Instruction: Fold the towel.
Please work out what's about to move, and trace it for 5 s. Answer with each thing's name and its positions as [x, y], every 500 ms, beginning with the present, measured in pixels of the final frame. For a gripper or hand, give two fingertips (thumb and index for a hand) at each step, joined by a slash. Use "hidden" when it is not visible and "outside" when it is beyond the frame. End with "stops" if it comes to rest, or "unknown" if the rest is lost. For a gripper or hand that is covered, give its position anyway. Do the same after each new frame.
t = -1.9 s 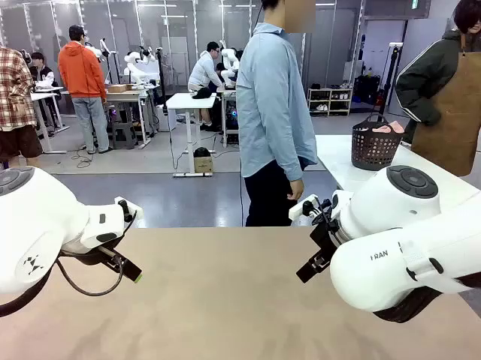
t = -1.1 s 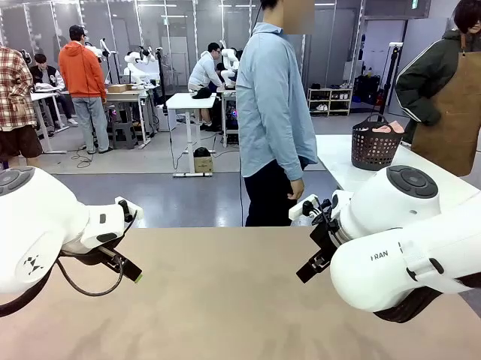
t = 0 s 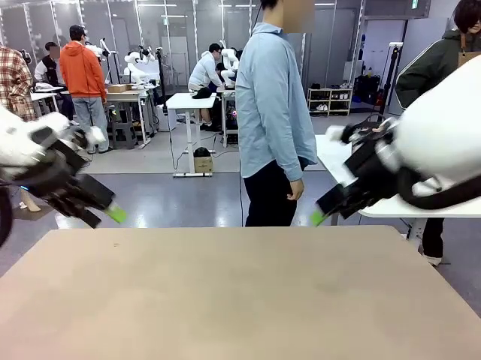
black perforated basket: [377, 146] [377, 146] [377, 146] [377, 146] [377, 146] [378, 146] [376, 146] [355, 150] [308, 162] [286, 187] [322, 210]
pink towel: [379, 140] [379, 140] [379, 140] [379, 140] [379, 140] [380, 140] [379, 141] [357, 145] [310, 156] [287, 180] [323, 205]
hand on the left: [298, 197]/[291, 199] [299, 197]/[291, 199] [299, 197]/[291, 199] [312, 187]/[306, 190] [344, 162]/[343, 168] [370, 139]/[374, 147] [375, 132]/[383, 141] [340, 143]/[346, 153] [284, 147]/[292, 160] [255, 157]/[261, 176] [287, 175]/[288, 193]
hand on the right: outside outside outside outside outside outside outside outside [308, 132]/[315, 137] [296, 151]/[306, 156] [337, 170]/[346, 173]
robot's left gripper: [125, 225]/[102, 227] [4, 177]/[9, 202] outside outside stops
robot's right gripper: [341, 221]/[313, 227] [418, 206]/[410, 186] outside outside outside stops

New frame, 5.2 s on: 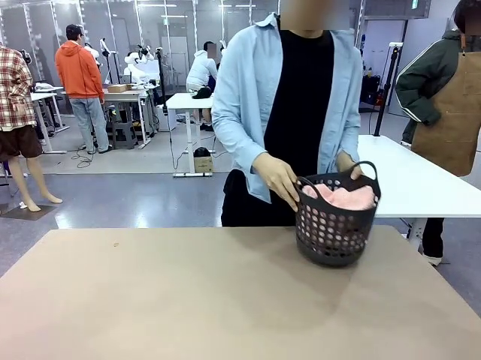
black perforated basket: [336, 220] [345, 227] stops
pink towel: [337, 214] [345, 222] [326, 200] [237, 149] [196, 274] [201, 271] [209, 262] [217, 252] [216, 253] stops
hand on the left: [299, 182]/[299, 200] [336, 188]/[353, 183] [314, 185]/[329, 184] [213, 132]/[220, 141] [197, 225]/[185, 242] [210, 216]/[202, 227] [220, 197]/[214, 203] [228, 177]/[224, 183] [202, 184]/[206, 192] [202, 214]/[194, 226] [193, 217]/[187, 226]
hand on the right: [354, 177]/[362, 180] [364, 187]/[369, 188] [367, 189]/[371, 189] [367, 189]/[371, 189] [369, 185]/[366, 189] [303, 184]/[301, 195] [249, 188]/[252, 201] [235, 188]/[235, 203] [229, 191]/[235, 202] [231, 189]/[237, 200] [251, 194]/[252, 208]

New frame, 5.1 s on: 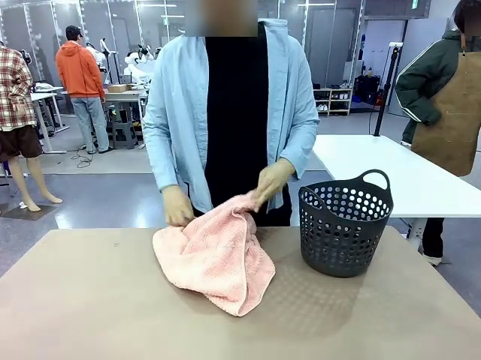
pink towel: [216, 256] [214, 250] [212, 239] [212, 221] [211, 216] [211, 220] [212, 226] [212, 224] [213, 219] stops
hand on the left: [192, 218]/[186, 226] [159, 207]/[158, 214] [137, 189]/[137, 195] [130, 159]/[125, 166] [125, 151]/[119, 157] [122, 157]/[116, 164] [123, 157]/[117, 163] [120, 160]/[114, 166] [122, 156]/[116, 163] [122, 155]/[116, 163] [120, 152]/[115, 160]
hand on the right: [256, 195]/[256, 209] [253, 195]/[250, 209] [259, 183]/[252, 197] [277, 156]/[266, 167] [288, 149]/[278, 160] [294, 154]/[289, 168] [298, 160]/[290, 169] [300, 155]/[291, 166] [299, 152]/[297, 163] [298, 148]/[296, 160] [299, 146]/[297, 158]
robot's left gripper: outside outside outside outside outside outside outside outside outside outside [62, 166]/[77, 124]
robot's right gripper: outside outside outside outside outside outside outside [422, 152]/[406, 177] [406, 155]/[391, 181] [406, 152]/[393, 179] [340, 116]/[340, 154]

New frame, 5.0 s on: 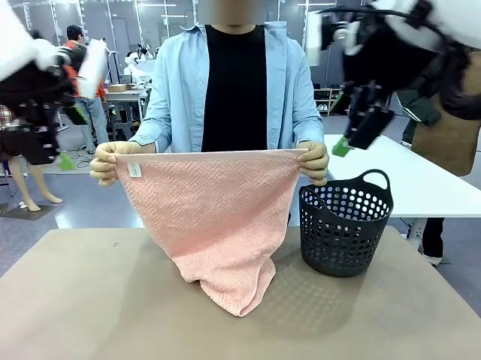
hand on the left: [120, 152]/[115, 160] [120, 147]/[115, 155] [121, 145]/[116, 153] [121, 144]/[116, 153] [120, 143]/[114, 151] [119, 141]/[113, 148] [120, 139]/[113, 148] [120, 139]/[110, 150] [120, 141]/[109, 152] outside outside
robot's left gripper: [62, 166]/[77, 124] [100, 156]/[120, 122] [101, 153]/[121, 120] [119, 157]/[137, 126] [138, 158]/[151, 133] [142, 165]/[151, 143] [146, 173]/[152, 159] [148, 170]/[150, 168] stops
robot's right gripper: [340, 116]/[340, 154] [299, 112]/[304, 145] [296, 108]/[301, 140] [290, 113]/[294, 144] [275, 126]/[278, 151] [275, 140]/[277, 163] [269, 163]/[270, 165] stops

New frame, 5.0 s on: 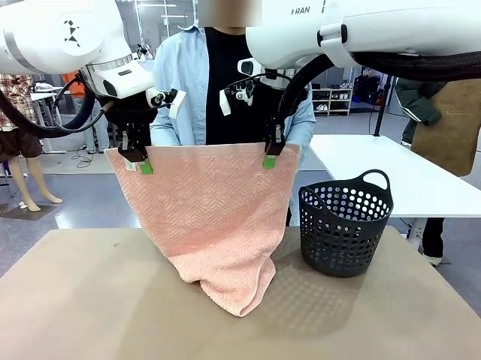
pink towel: [208, 212] [207, 214] [205, 207] [206, 200] [205, 201] [206, 199] [206, 198] [204, 200] stops
hand on the right: outside outside outside outside [282, 209]/[285, 220] [284, 177]/[286, 188] [285, 146]/[287, 156] [287, 137]/[292, 148] [292, 139]/[299, 153] [290, 142]/[284, 154] [291, 141]/[284, 153]
robot's left gripper: [149, 171]/[149, 170] [149, 171]/[149, 170] [149, 171]/[149, 170] [149, 171]/[149, 170] [149, 171]/[149, 170] [149, 171]/[149, 170] [149, 171]/[149, 170] [149, 171]/[149, 170] [149, 171]/[149, 170] [149, 171]/[149, 170] [144, 175]/[153, 158]

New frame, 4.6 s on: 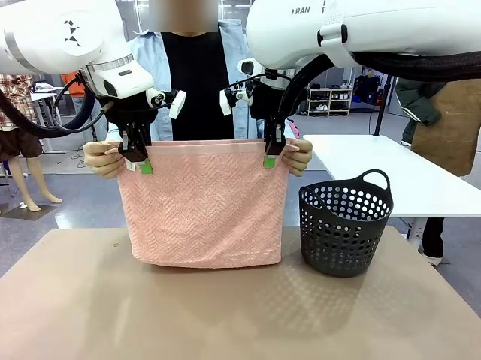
pink towel: [204, 202] [204, 202] [205, 199] [210, 197] [213, 195] stops
hand on the left: [119, 144]/[119, 157] [120, 142]/[121, 154] [123, 137]/[120, 150] [124, 133]/[126, 144] [125, 130]/[130, 138] [125, 129]/[128, 137] [125, 129]/[127, 137] [125, 130]/[127, 139] [129, 148]/[132, 161] [137, 184]/[142, 206] [147, 212]/[148, 229]
hand on the right: [290, 142]/[284, 154] [291, 141]/[284, 152] [290, 137]/[286, 146] [296, 132]/[291, 141] [301, 128]/[295, 137] [301, 127]/[296, 136] [301, 126]/[296, 135] [301, 126]/[296, 134] [294, 144]/[292, 154] [281, 184]/[283, 197] [286, 206]/[284, 220]
robot's left gripper: [149, 171]/[149, 170] [143, 174]/[153, 154] [137, 162]/[148, 139] [137, 142]/[145, 117] [147, 143]/[155, 119] [152, 156]/[159, 138] [156, 160]/[160, 149] [158, 157]/[159, 154] stops
robot's right gripper: [269, 166]/[269, 166] [270, 155]/[272, 169] [271, 142]/[272, 158] [268, 119]/[270, 143] [270, 126]/[272, 148] [273, 134]/[274, 154] [273, 143]/[274, 156] [273, 150]/[273, 152] stops

